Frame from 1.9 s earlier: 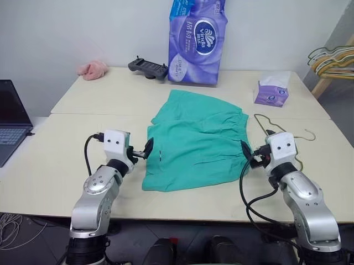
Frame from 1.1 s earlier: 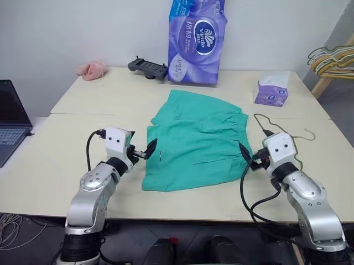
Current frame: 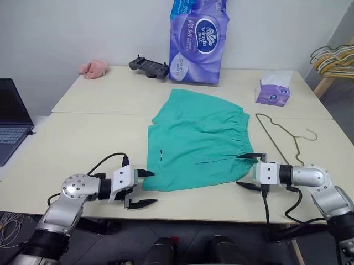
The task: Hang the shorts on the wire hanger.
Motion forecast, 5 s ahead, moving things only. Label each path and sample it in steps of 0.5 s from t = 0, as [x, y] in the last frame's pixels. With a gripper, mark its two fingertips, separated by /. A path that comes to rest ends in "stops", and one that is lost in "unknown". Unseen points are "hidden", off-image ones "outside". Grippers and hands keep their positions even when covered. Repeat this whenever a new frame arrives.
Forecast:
teal shorts: [196, 141] [196, 141] [198, 144] [196, 157] [197, 166] [197, 169] [196, 170] [195, 171] [190, 172] stops
olive green wire hanger: [286, 140] [286, 140] [286, 140] [286, 140] [285, 140] [285, 140] [287, 141] [285, 141] [276, 138] stops
left gripper: [155, 174]/[158, 200] [163, 176]/[163, 193] [157, 183]/[156, 188] [144, 207]/[143, 211] [141, 214]/[140, 217] [138, 210]/[133, 226] [157, 165]/[155, 187] [201, 136]/[208, 157] [229, 138]/[238, 159] [232, 139]/[242, 158] [230, 139]/[241, 158]
right gripper: [236, 157]/[235, 182] [241, 153]/[241, 175] [244, 173]/[244, 179] [242, 189]/[242, 193] [245, 206]/[244, 211] [245, 211]/[251, 231] [243, 177]/[243, 203] [280, 140]/[264, 154] [309, 139]/[290, 153] [303, 138]/[285, 153] [296, 138]/[279, 154]

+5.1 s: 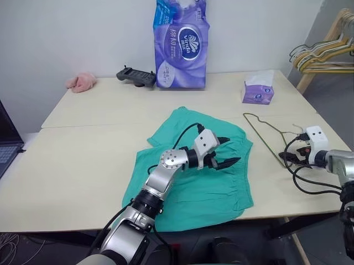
teal shorts: [189, 172] [189, 172] [189, 173] [188, 173] [188, 173] [186, 174] [184, 175] [183, 176] stops
olive green wire hanger: [274, 137] [272, 140] [271, 134] [275, 99] [261, 101] [248, 104] [237, 106] [226, 113] [225, 110] [225, 109] [219, 106]
left gripper: [230, 139]/[241, 158] [229, 137]/[240, 155] [226, 128]/[236, 146] [212, 102]/[224, 120] [212, 97]/[224, 115] [211, 107]/[221, 121] [207, 120]/[215, 133] [210, 130]/[216, 145] [208, 136]/[211, 149] [210, 142]/[211, 145] [204, 133]/[204, 135]
right gripper: [295, 139]/[278, 154] [290, 147]/[283, 153] [291, 144]/[289, 146] [308, 110]/[306, 113] [291, 105]/[291, 107] [281, 99]/[281, 102] [270, 94]/[270, 97] [252, 97]/[252, 100] [251, 92]/[251, 95] [252, 91]/[252, 94] [255, 89]/[253, 107]

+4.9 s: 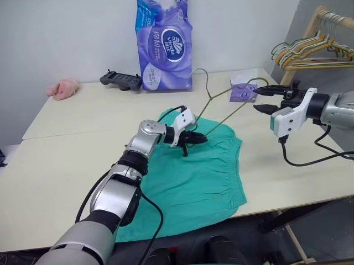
teal shorts: [181, 176] [181, 176] [181, 176] [181, 176] [181, 176] [181, 176] [181, 176] [182, 176] [185, 175] [187, 175] [189, 174]
olive green wire hanger: [220, 107] [215, 103] [216, 114] [218, 115] [218, 115] [218, 115] [218, 118] [233, 118] [254, 145] [276, 171] [296, 194]
left gripper: [207, 138]/[207, 140] [190, 114]/[191, 116] [191, 113]/[191, 115] [192, 113]/[192, 115] [192, 113]/[192, 115] [192, 113]/[192, 115] [194, 107]/[192, 124] [181, 102]/[176, 126] [184, 122]/[183, 146] [187, 142]/[190, 166] [187, 159]/[194, 183]
right gripper: [253, 91]/[253, 106] [263, 82]/[255, 112] [255, 90]/[246, 116] [251, 98]/[243, 121] [251, 99]/[245, 117] [244, 108]/[244, 111] [243, 108]/[243, 111] [261, 113]/[261, 115] [273, 155]/[273, 158] [286, 197]/[286, 200] [299, 235]/[299, 237]

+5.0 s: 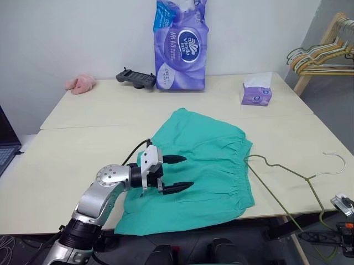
teal shorts: [189, 174] [189, 174] [190, 174] [191, 174] [193, 173] [192, 173] [189, 173] [196, 167] [202, 163] [205, 151] [201, 148]
olive green wire hanger: [296, 194] [286, 195] [276, 194] [265, 188] [261, 181] [261, 172] [255, 165] [258, 141] [261, 134] [243, 114] [228, 102]
left gripper: [187, 159]/[194, 183] [185, 154]/[193, 178] [185, 150]/[192, 174] [184, 151]/[191, 175] [184, 151]/[190, 176] [183, 151]/[189, 177] [183, 151]/[189, 177] [185, 148]/[192, 173] [174, 120]/[182, 144] [183, 74]/[189, 101] [193, 78]/[193, 106]
right gripper: [299, 235]/[299, 237] [288, 236]/[288, 239] [276, 234]/[276, 236] [266, 224]/[266, 227] [259, 214]/[259, 216] [258, 199]/[258, 201] [249, 188]/[249, 190] [251, 166]/[251, 168] [257, 160]/[257, 162] [256, 134]/[255, 136] [252, 114]/[251, 116]

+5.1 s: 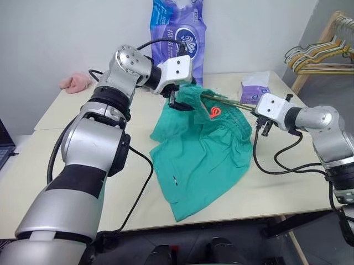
teal shorts: [200, 148] [196, 150] [195, 151] [195, 152] [193, 156] [191, 155] [191, 155] [191, 154] [197, 158] [199, 159] [200, 159]
olive green wire hanger: [226, 100] [214, 104] [210, 103] [209, 102] [199, 108] [196, 101] [196, 100] [195, 99] [196, 112] [193, 124] [191, 128]
left gripper: [195, 82]/[194, 109] [189, 92]/[190, 117] [187, 107]/[188, 110] [191, 110]/[191, 113] [177, 115]/[178, 118] [175, 113]/[175, 116] [174, 113]/[175, 116] [175, 113]/[175, 115] [178, 130]/[178, 133] [172, 133]/[172, 135] [169, 132]/[169, 134]
right gripper: [252, 110]/[251, 113] [244, 108]/[243, 110] [241, 107]/[240, 110] [239, 100]/[235, 116] [262, 91]/[247, 118] [236, 135]/[220, 149] [229, 131]/[214, 142] [222, 137]/[221, 140] [247, 135]/[246, 137] [246, 138]/[245, 140] [242, 140]/[242, 142]

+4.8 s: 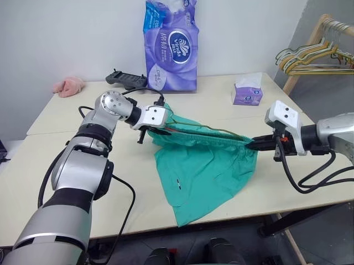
teal shorts: [200, 160] [200, 159] [201, 158] [203, 157] [203, 157] [202, 156] [201, 155] [201, 153] [203, 152] [206, 157] [228, 145]
olive green wire hanger: [192, 128] [189, 129] [189, 127] [191, 126] [193, 125] [191, 125] [188, 124] [189, 123] [193, 126] [203, 131] [249, 116]
left gripper: [171, 132]/[170, 135] [166, 131]/[166, 134] [173, 132]/[172, 135] [174, 128]/[174, 131] [178, 126]/[178, 129] [177, 127]/[176, 129] [173, 127]/[173, 129] [174, 126]/[173, 128] [179, 117]/[175, 132] [176, 110]/[173, 134] [186, 116]/[191, 139]
right gripper: [245, 144]/[245, 146] [238, 134]/[237, 136] [214, 126]/[213, 129] [228, 120]/[223, 141] [230, 120]/[226, 146] [226, 122]/[225, 145] [221, 125]/[221, 137] [221, 124]/[221, 129] [224, 125]/[224, 129] [239, 137]/[238, 139] [265, 144]/[263, 146]

